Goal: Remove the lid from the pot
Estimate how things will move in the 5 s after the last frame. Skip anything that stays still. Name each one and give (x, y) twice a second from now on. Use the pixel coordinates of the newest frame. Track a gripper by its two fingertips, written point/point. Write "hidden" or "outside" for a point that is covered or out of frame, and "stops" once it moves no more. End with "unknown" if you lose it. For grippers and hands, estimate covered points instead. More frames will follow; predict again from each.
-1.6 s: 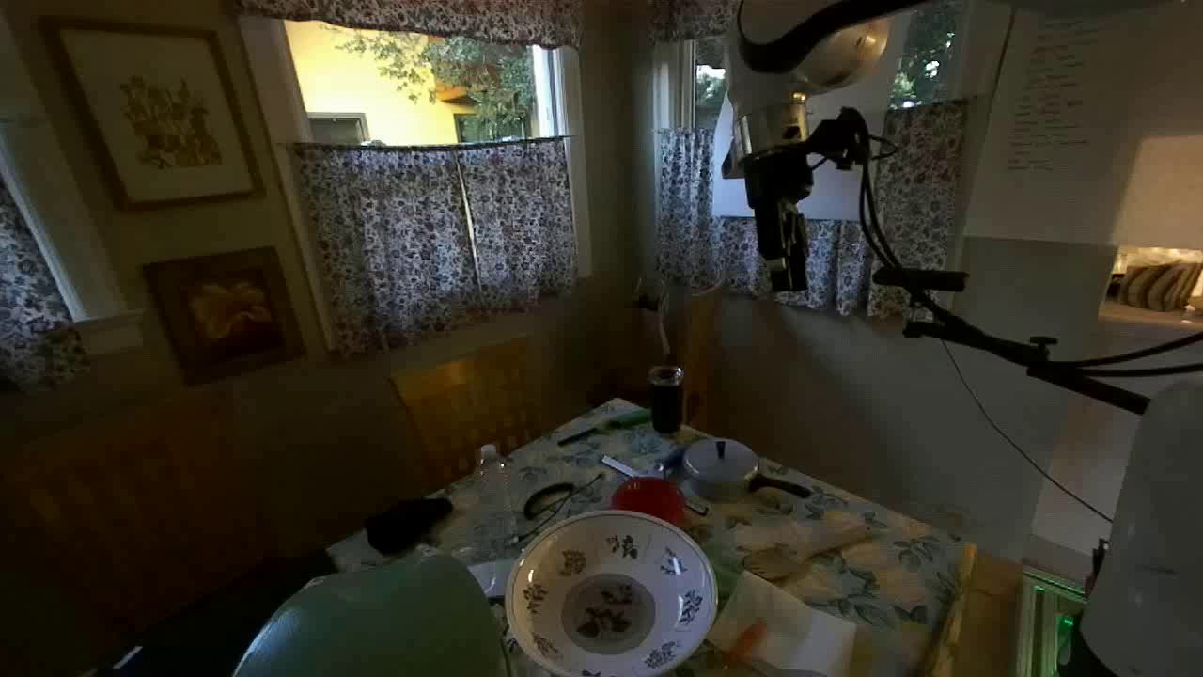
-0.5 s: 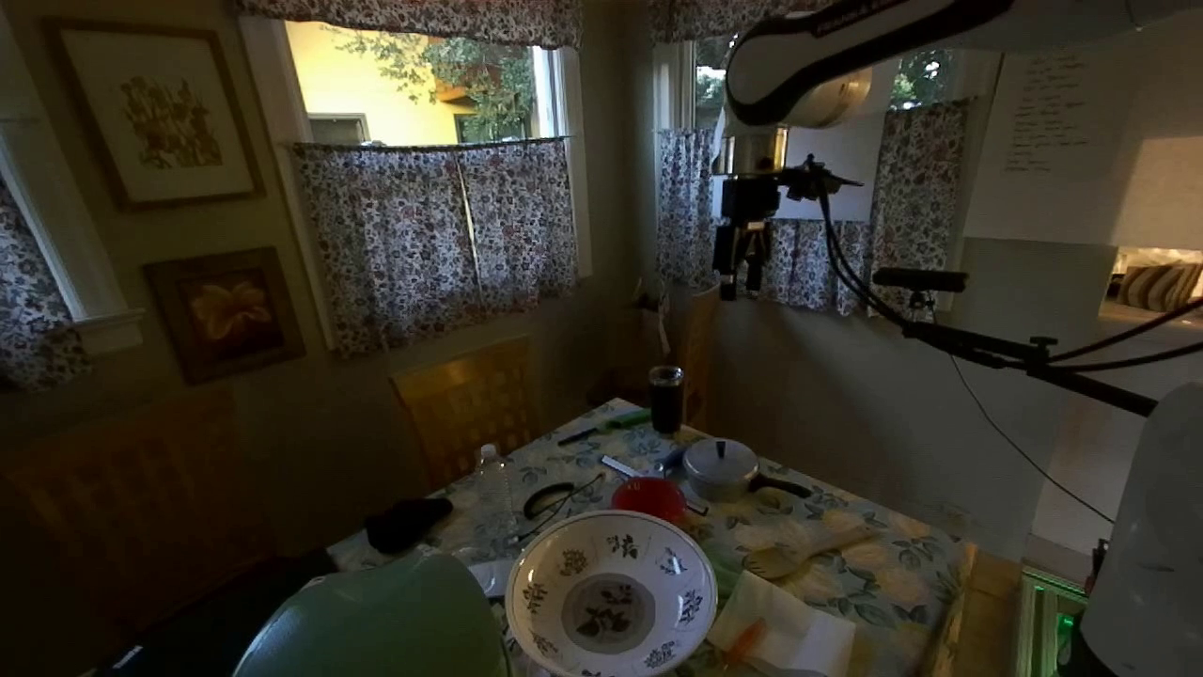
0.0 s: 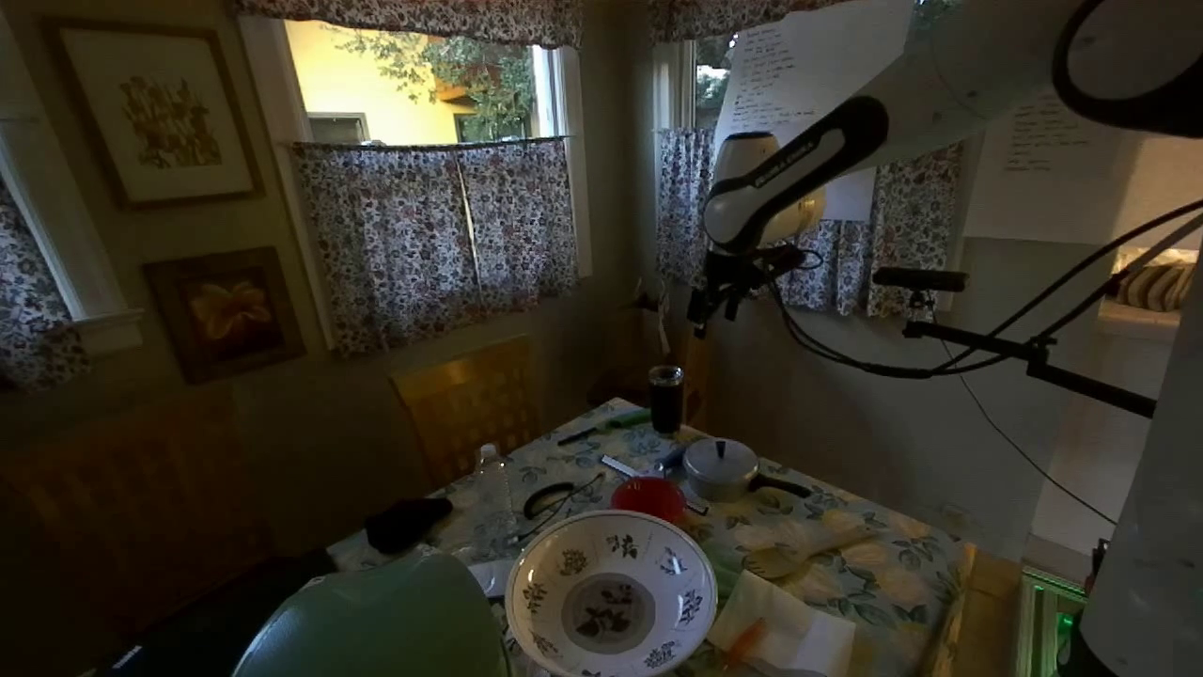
gripper: (730, 318)/(702, 335) (741, 361)/(711, 377) (748, 382)/(718, 397) (749, 386)/(719, 400) (757, 408)/(727, 419) (752, 420)/(723, 432) (743, 427)/(716, 439) (737, 434)/(712, 445) (736, 438)/(714, 447) (736, 440)/(715, 449) (730, 447)/(715, 454)

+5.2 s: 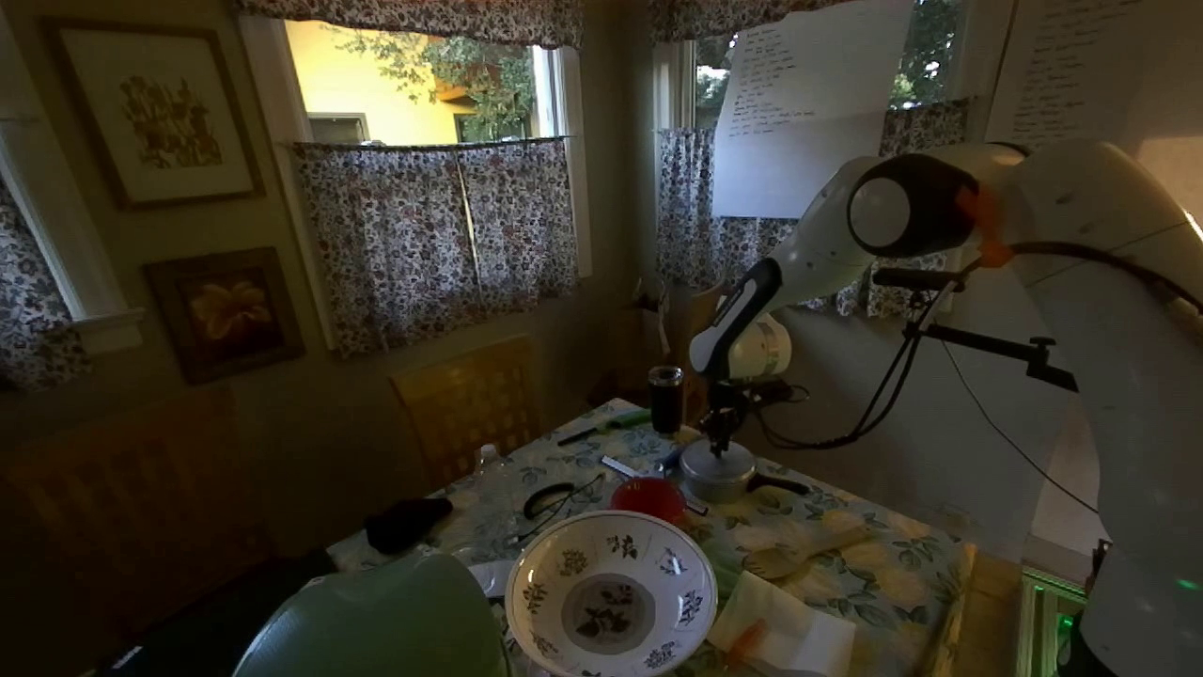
silver pot lid with black knob: (716, 457) (702, 444) (688, 430) (677, 420) (668, 412) (658, 413) (648, 424) (639, 428) (636, 434) (635, 441) (635, 444)
gripper: (724, 449)/(716, 452) (716, 435)/(708, 439) (699, 417)/(691, 421) (679, 404)/(672, 408) (670, 398)/(664, 402) (671, 401)/(665, 406) (654, 415)/(647, 419) (645, 416)/(638, 420) (642, 424)/(635, 427) (642, 431)/(635, 434) (643, 421)/(625, 430)

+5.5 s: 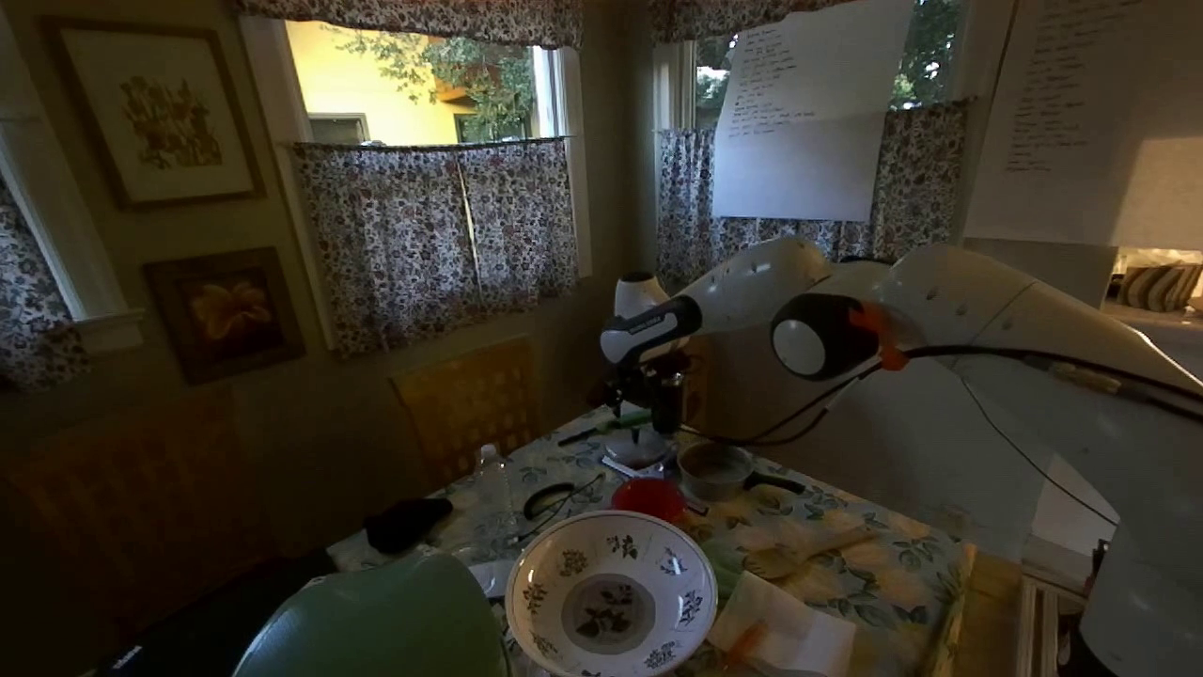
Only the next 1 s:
gripper: (648, 401)/(619, 415) (664, 393)/(633, 407) (677, 408)/(643, 422)

